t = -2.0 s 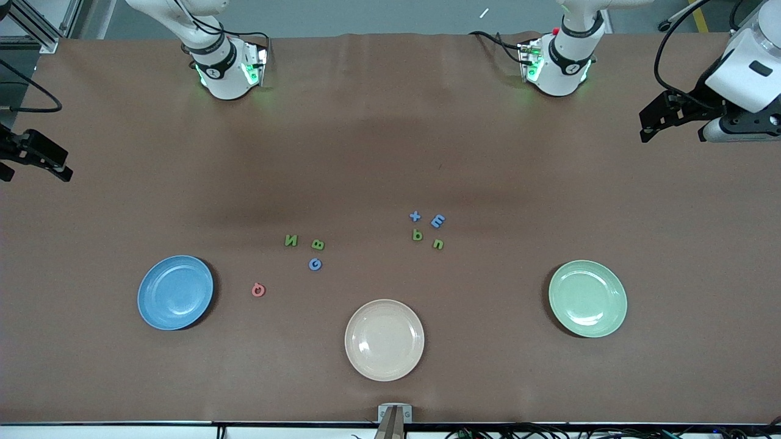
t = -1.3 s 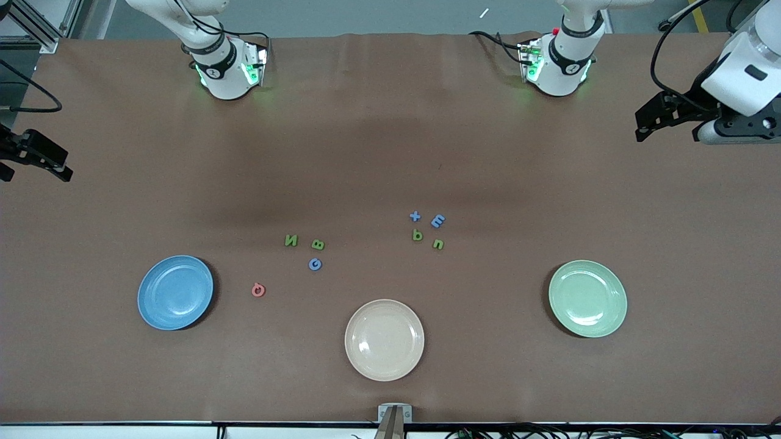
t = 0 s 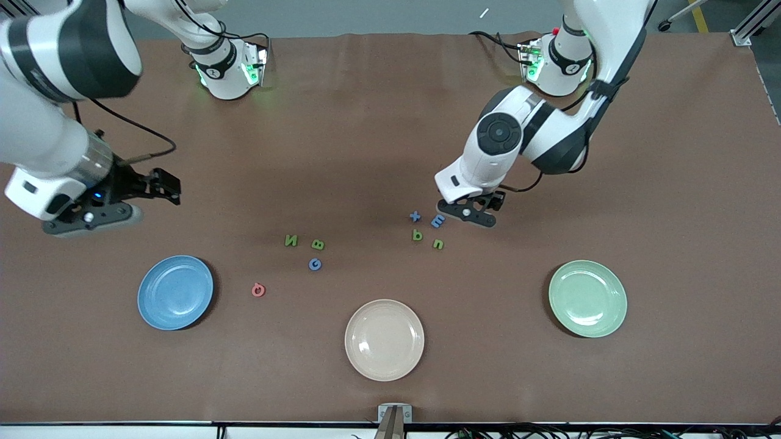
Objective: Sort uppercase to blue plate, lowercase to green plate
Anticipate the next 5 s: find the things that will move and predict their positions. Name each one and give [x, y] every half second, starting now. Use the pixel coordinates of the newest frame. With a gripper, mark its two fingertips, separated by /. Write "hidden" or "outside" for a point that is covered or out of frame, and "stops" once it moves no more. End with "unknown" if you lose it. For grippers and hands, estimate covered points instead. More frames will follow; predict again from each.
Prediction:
red letter Q: [257, 290] [257, 290] [257, 290] [257, 290] [257, 290] [257, 290] hidden hidden hidden hidden [196, 304]
blue lowercase m: [437, 221] hidden hidden [437, 221] hidden hidden hidden hidden hidden [574, 287] [575, 287]
robot's left gripper: [449, 198]/[480, 208] [437, 212]/[458, 222] [432, 217]/[450, 227] [428, 218]/[444, 227] [430, 220]/[438, 225] [489, 247]/[498, 250] [554, 263]/[565, 264] [568, 279]/[578, 281] [573, 289]/[598, 293] [553, 283]/[588, 293] [480, 259]/[512, 269]
robot's right gripper: [132, 212]/[178, 201] [178, 261]/[218, 251] [202, 287]/[238, 278] [224, 306]/[257, 297] [238, 302]/[270, 293] [243, 298]/[272, 289] [252, 296]/[264, 292] [238, 299]/[251, 296] [189, 311]/[202, 306] [180, 306]/[194, 299] [183, 295]/[215, 280]

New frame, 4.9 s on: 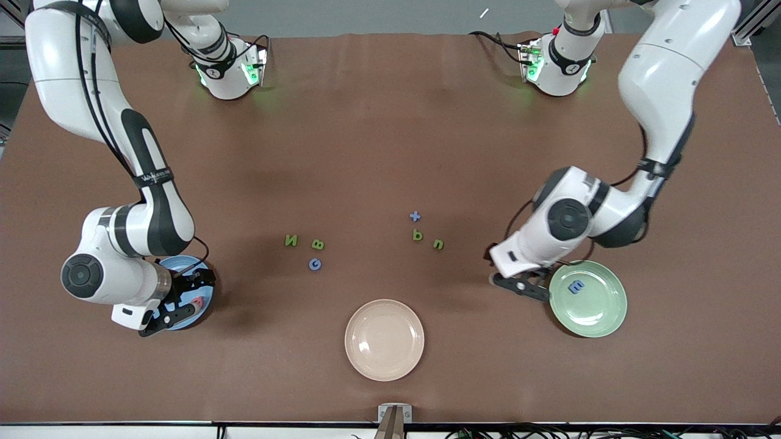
green letter N: [290, 240] [290, 240] [290, 240] hidden hidden hidden hidden hidden [177, 289] hidden [177, 289]
robot's left gripper: [493, 263]/[526, 275] [438, 238]/[465, 247] [429, 239]/[452, 247] [428, 240]/[448, 248] [435, 246]/[443, 249] [479, 272]/[489, 275] [556, 292]/[566, 296] [583, 290]/[593, 293] [574, 286]/[583, 289] [568, 284]/[588, 291] [555, 285]/[590, 295]
robot's right gripper: [181, 298]/[212, 283] [222, 274]/[254, 263] [269, 255]/[300, 250] [270, 247]/[298, 243] [279, 243]/[294, 241] [279, 245]/[290, 244] [217, 278]/[229, 275] [169, 285]/[180, 280] [157, 293]/[177, 285] [169, 298]/[203, 286] [229, 282]/[263, 278]

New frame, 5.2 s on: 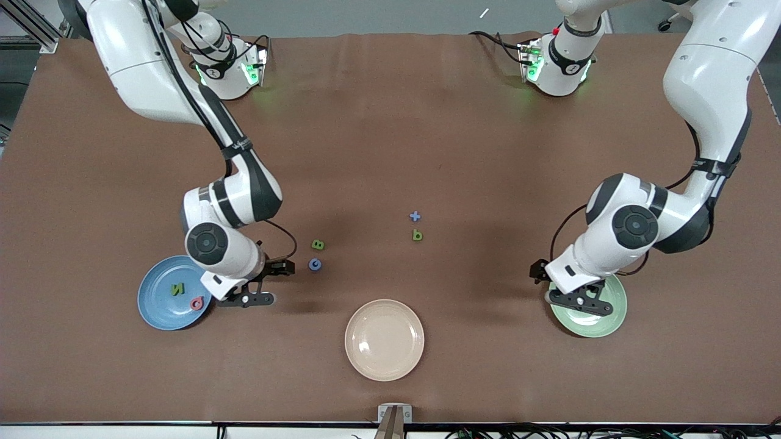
blue letter G: [315, 263] hidden hidden [315, 263] hidden hidden hidden hidden hidden [192, 293] [192, 293]
robot's left gripper: [537, 281]/[573, 290] [472, 263]/[505, 266] [419, 246]/[448, 245] [408, 238]/[433, 236] [411, 237]/[431, 236] [412, 237]/[428, 236] [417, 240]/[426, 239] [445, 260]/[455, 260] [508, 274]/[519, 274] [563, 285]/[574, 287] [579, 287]/[590, 289]
robot's right gripper: [253, 274]/[287, 272] [288, 265]/[321, 267] [300, 263]/[330, 264] [308, 263]/[325, 264] [301, 273]/[312, 273] [215, 305]/[228, 302] [171, 303]/[183, 298] [174, 297]/[204, 284] [225, 277]/[258, 270] [284, 256]/[316, 257] [298, 245]/[328, 248]

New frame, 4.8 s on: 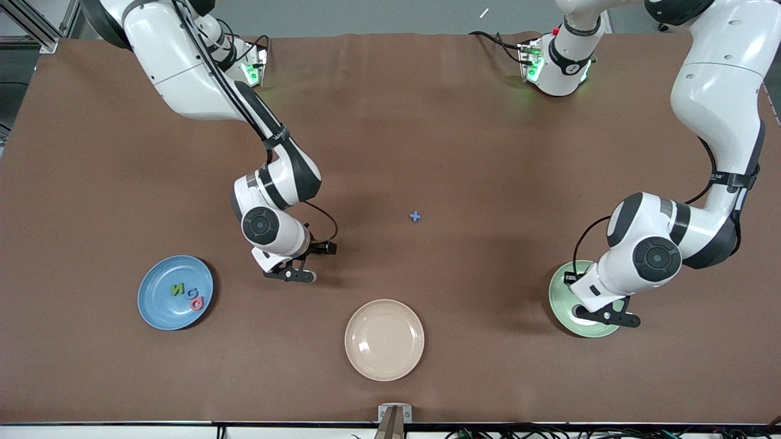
robot's left gripper: [576, 287]/[587, 289] [578, 288]/[588, 290] [575, 290]/[585, 291] [571, 288]/[581, 290] [574, 287]/[583, 289] [566, 286]/[593, 291] [536, 276]/[571, 285] [453, 247]/[485, 248] [412, 226]/[439, 221] [410, 224]/[431, 214] [407, 218]/[425, 208]
robot's right gripper: [298, 247]/[329, 250] [301, 244]/[327, 247] [310, 244]/[322, 245] [296, 258]/[308, 258] [207, 289]/[220, 287] [167, 284]/[179, 280] [156, 286]/[181, 277] [93, 302]/[134, 292] [36, 252]/[86, 248] [1, 199]/[57, 195] [6, 173]/[62, 169]

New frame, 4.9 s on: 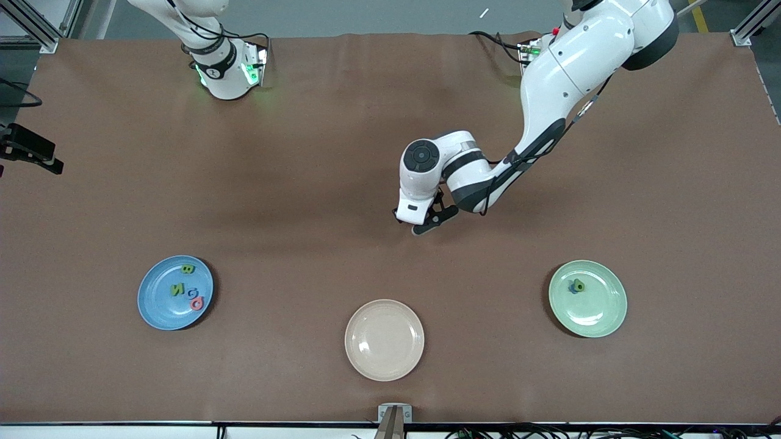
robot's left gripper: [407, 219]/[426, 209] [408, 217]/[424, 208] [409, 219]/[423, 211] [413, 221]/[420, 217] [443, 257]/[451, 252] [506, 283]/[514, 279] [574, 294]/[584, 291] [582, 287]/[591, 285] [586, 286]/[595, 284] [580, 287]/[589, 286] [573, 291]/[593, 287]

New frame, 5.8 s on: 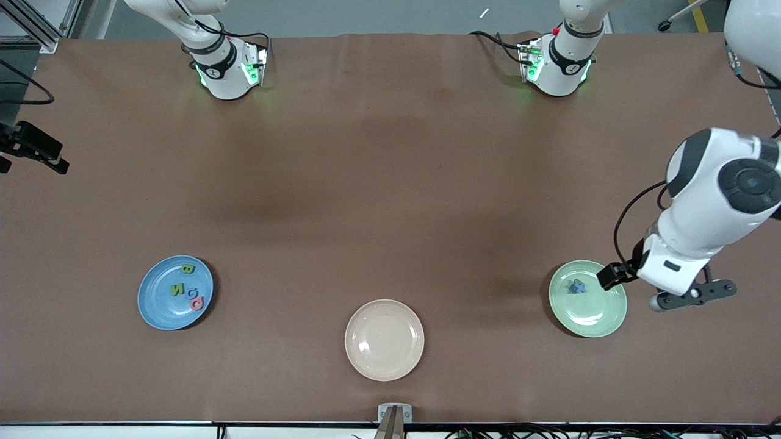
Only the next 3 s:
robot's left gripper: [605, 287]/[646, 277] [634, 239]/[679, 228] [668, 194]/[718, 187] [657, 187]/[708, 182] [634, 185]/[686, 182] [610, 184]/[662, 177] [638, 158]/[691, 153]

